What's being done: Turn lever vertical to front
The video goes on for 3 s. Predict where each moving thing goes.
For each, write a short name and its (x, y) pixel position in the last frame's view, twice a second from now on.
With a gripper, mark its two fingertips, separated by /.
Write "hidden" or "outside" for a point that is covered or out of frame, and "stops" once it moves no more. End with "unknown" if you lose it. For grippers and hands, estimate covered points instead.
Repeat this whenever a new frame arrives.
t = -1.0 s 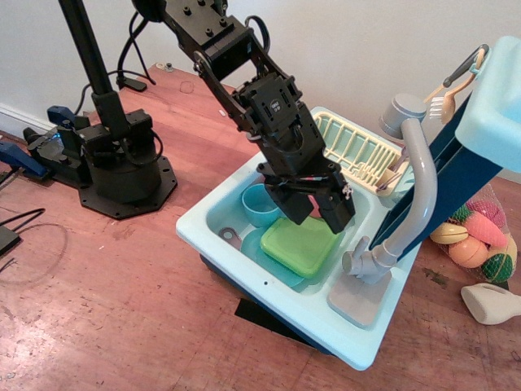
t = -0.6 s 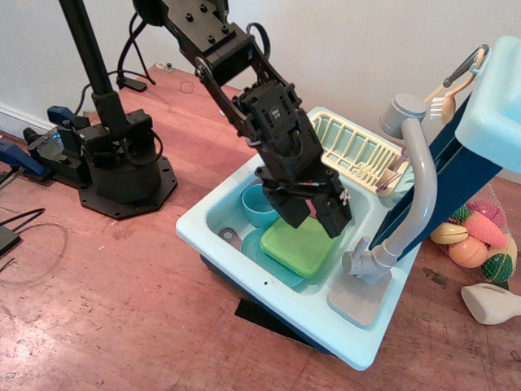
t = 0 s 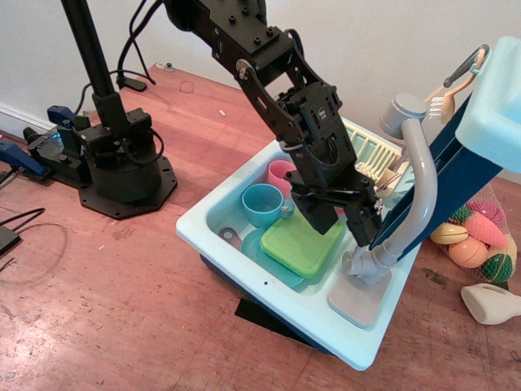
black robot gripper: (322, 234)/(361, 246) (322, 241)/(362, 257) (312, 255)/(351, 274) (308, 268)/(345, 286) (320, 266)/(360, 279) (336, 260)/(380, 268) (346, 257)/(392, 261)

